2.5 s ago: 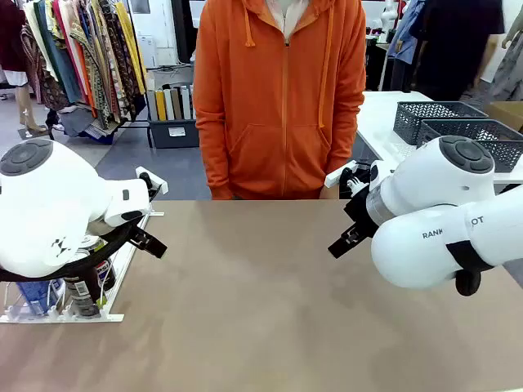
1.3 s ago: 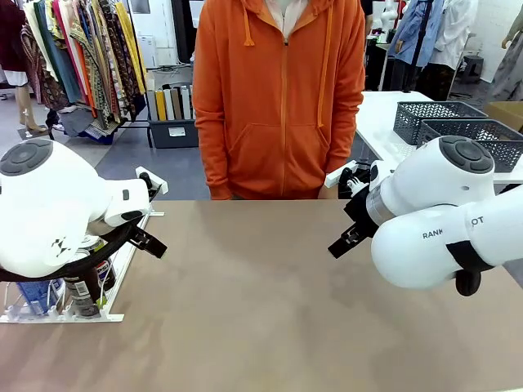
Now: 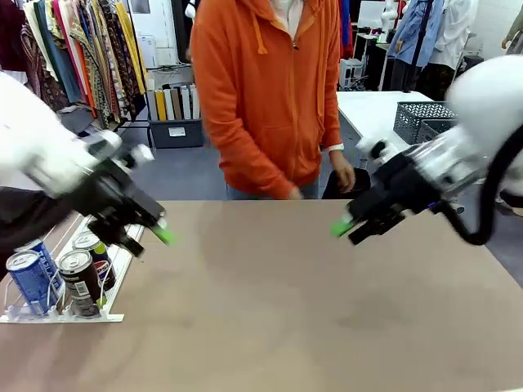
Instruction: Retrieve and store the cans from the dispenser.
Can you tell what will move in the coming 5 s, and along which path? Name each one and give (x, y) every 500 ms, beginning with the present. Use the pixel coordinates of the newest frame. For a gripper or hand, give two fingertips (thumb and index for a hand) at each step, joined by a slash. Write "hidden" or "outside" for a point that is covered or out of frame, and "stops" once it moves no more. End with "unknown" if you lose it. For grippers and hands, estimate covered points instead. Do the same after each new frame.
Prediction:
dark gray plastic basket: (473, 147) (473, 147) (473, 147) (470, 181) (413, 237) (422, 249) stops
hand on the left: (302, 201)/(298, 211) (382, 173)/(380, 182) (463, 145)/(462, 154) (415, 147)/(425, 167) (355, 180)/(349, 201) (355, 183)/(350, 212) (305, 176)/(306, 185) outside outside outside outside
hand on the right: (341, 184)/(346, 191) (383, 151)/(389, 157) (425, 118)/(431, 123) (449, 140)/(459, 140) (413, 183)/(423, 180) (430, 177)/(417, 185) (342, 189)/(348, 199) (313, 203)/(318, 212) (314, 206)/(319, 215) (320, 203)/(325, 212) (342, 206)/(347, 215)
robot's left gripper: (167, 238)/(140, 250) outside outside outside outside (53, 236)/(29, 248) (79, 253)/(45, 257) (75, 253)/(39, 256) (83, 260)/(41, 263) (94, 270)/(53, 273) (101, 272)/(61, 274)
robot's right gripper: (357, 242)/(341, 230) (505, 201)/outside outside stops

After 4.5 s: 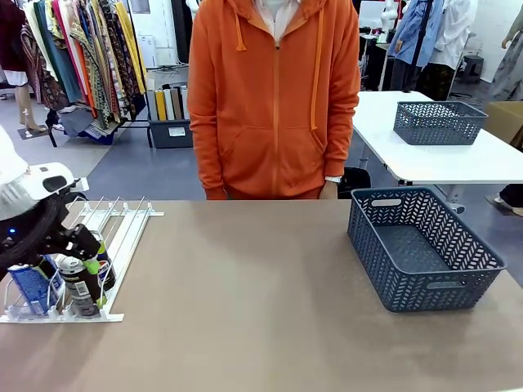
black Pepsi can: (81, 283) (81, 283) (81, 283) (81, 282) (78, 279) (42, 244) (36, 239) (44, 234) (196, 223) (278, 242) (281, 254)
black Pepsi can: (95, 261) (95, 261) (95, 261) (95, 261) (95, 263) (85, 279) stops
hand on the right: (320, 203)/(325, 212) (342, 206)/(347, 215) (358, 208)/(363, 217) (350, 208)/(355, 217) (330, 206)/(335, 216) (323, 204)/(328, 214) (323, 204)/(328, 213) (326, 203)/(330, 213) stops
robot's left gripper: (94, 270)/(53, 273) (101, 272)/(61, 274) (102, 271)/(66, 272) (97, 271)/(70, 271) (94, 268)/(67, 269) (53, 227)/(18, 227) (50, 220)/(16, 221) (52, 221)/(19, 222) (194, 191)/(167, 189) (299, 238)/(275, 231) (296, 249)/(273, 242)

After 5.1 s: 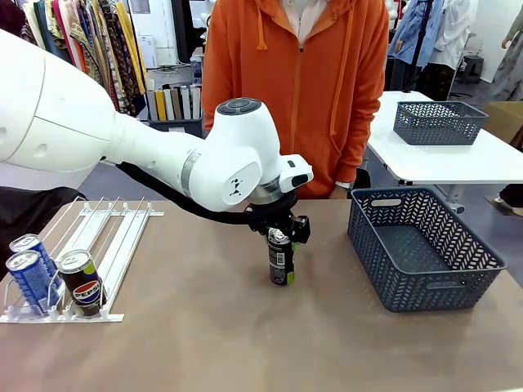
black Pepsi can: (281, 256) (282, 256) (283, 256) (283, 256) (292, 248) (341, 208) (373, 202) (394, 219) (398, 222) stops
hand on the left: outside outside outside (275, 199)/(263, 208) (303, 209)/(276, 223) (346, 180)/(338, 197) (370, 173)/(368, 189) (381, 181)/(379, 193) (288, 195)/(283, 202) (258, 203)/(253, 210) (258, 208)/(253, 215)
hand on the right: (329, 204)/(334, 214) (330, 204)/(335, 214) (330, 204)/(335, 214) (330, 204)/(335, 214) (330, 203)/(336, 212) outside outside (333, 200)/(338, 210) (348, 202)/(353, 212) (355, 205)/(360, 215) (359, 207)/(363, 216)
robot's left gripper: (296, 249)/(273, 242) (297, 250)/(274, 242) (303, 227)/(268, 216) (260, 149)/(221, 149) (57, 122)/(64, 145) outside/(7, 202) outside/(3, 201) outside/(4, 201) outside/(8, 204) (73, 215)/(46, 224) (71, 265)/(29, 258)

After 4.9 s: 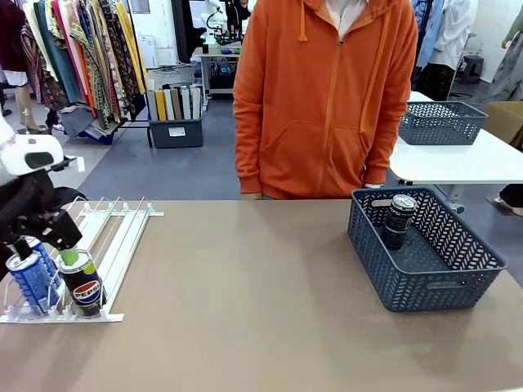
black Pepsi can: (83, 283) (83, 283) (83, 283) (83, 283) (83, 283) (83, 283) (78, 265) (60, 217) (49, 208) (114, 223) (241, 256)
hand on the left: (261, 207)/(255, 215) (249, 210)/(244, 217) outside outside outside outside outside outside outside outside outside
hand on the right: (360, 207)/(365, 216) (351, 207)/(356, 216) (324, 207)/(329, 217) (327, 207)/(332, 217) stops
robot's left gripper: (71, 263)/(29, 256) (77, 265)/(35, 258) (98, 270)/(57, 265) (101, 281)/(61, 277) (100, 281)/(67, 278) (96, 280)/(69, 279) (91, 258)/(63, 255) (65, 192)/(32, 190) (61, 198)/(28, 196) (134, 215)/(107, 215) (261, 258)/(237, 251)

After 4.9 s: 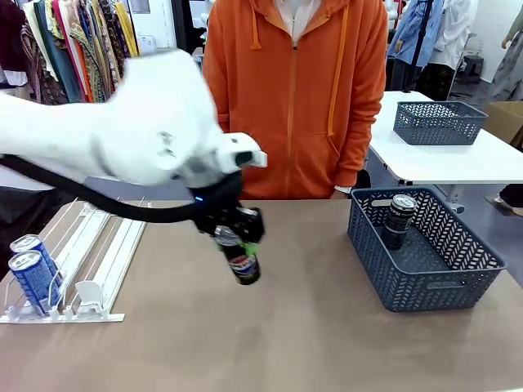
black Pepsi can: (238, 255) (253, 261) (256, 262) (256, 262) (256, 262) (256, 262) (287, 237) (378, 202) (373, 224) stops
hand on the left: outside outside outside outside (268, 183)/(265, 191) (271, 226)/(250, 236) (296, 211)/(279, 231) (391, 177)/(387, 195) (386, 204)/(387, 213) (343, 202)/(342, 210) (301, 199)/(297, 207)
hand on the right: (330, 207)/(335, 217) (330, 207)/(335, 217) (331, 207)/(336, 217) (334, 207)/(338, 217) (334, 207)/(339, 217) (337, 202)/(342, 212) (340, 199)/(345, 209) outside outside outside outside
robot's left gripper: (251, 253)/(227, 247) (266, 266)/(244, 256) (268, 265)/(246, 256) (275, 259)/(241, 246) (260, 208)/(221, 199) (112, 157)/(81, 173) outside outside outside outside (1, 214)/outside

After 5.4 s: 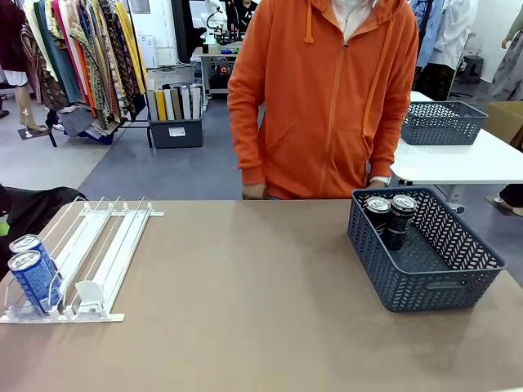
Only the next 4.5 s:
dark gray plastic basket: (422, 249) (422, 249) (432, 234) (454, 188) (471, 150) (475, 148) stops
black Pepsi can: (398, 222) (398, 222) (406, 210) (429, 175) (453, 146) (462, 145) stops
black Pepsi can: (373, 224) (373, 224) (384, 212) (420, 180) (458, 153) (469, 150) stops
blue drink can: (34, 282) (34, 282) (34, 282) (34, 282) (34, 282) (34, 282) (29, 275) (8, 260) hidden (1, 234)
blue drink can: (38, 264) (38, 264) (38, 264) (38, 264) (38, 264) (38, 264) (37, 266) (25, 286) stops
hand on the left: (266, 197)/(261, 204) (340, 190)/(334, 211) (373, 194)/(373, 217) (414, 170)/(421, 183) (453, 143)/(461, 154) (403, 165)/(400, 177) outside (258, 210)/(253, 217) (257, 208)/(252, 216) outside
hand on the right: (365, 197)/(372, 205) (400, 192)/(414, 193) (420, 183)/(433, 180) (415, 149)/(425, 149) (419, 123)/(426, 126) (389, 156)/(394, 163) (364, 193)/(369, 201) (356, 201)/(362, 211) (352, 202)/(358, 212) (344, 197)/(351, 205)
robot's left gripper: (2, 232)/outside (23, 243)/outside (46, 265)/outside (57, 273)/(7, 283) (57, 273)/(9, 283) (50, 278)/(20, 284) (48, 276)/(18, 282) (2, 238)/outside outside outside

